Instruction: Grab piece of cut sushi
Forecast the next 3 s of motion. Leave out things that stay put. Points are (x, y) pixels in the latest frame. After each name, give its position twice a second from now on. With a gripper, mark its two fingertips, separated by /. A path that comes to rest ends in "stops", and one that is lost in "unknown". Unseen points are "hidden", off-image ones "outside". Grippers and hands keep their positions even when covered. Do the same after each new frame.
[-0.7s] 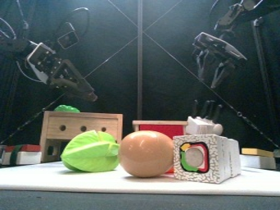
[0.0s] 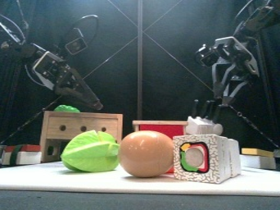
left gripper: (101, 108)/(97, 109) (119, 122)/(114, 123) (137, 136)/(130, 138) (146, 143)/(138, 144) (146, 144)/(140, 145) (147, 142)/(142, 143) (147, 138)/(143, 139)
right gripper: (217, 100)/(224, 106) (207, 105)/(213, 110) (196, 110)/(202, 114) (192, 113)/(196, 116) (192, 115)/(196, 117) stops

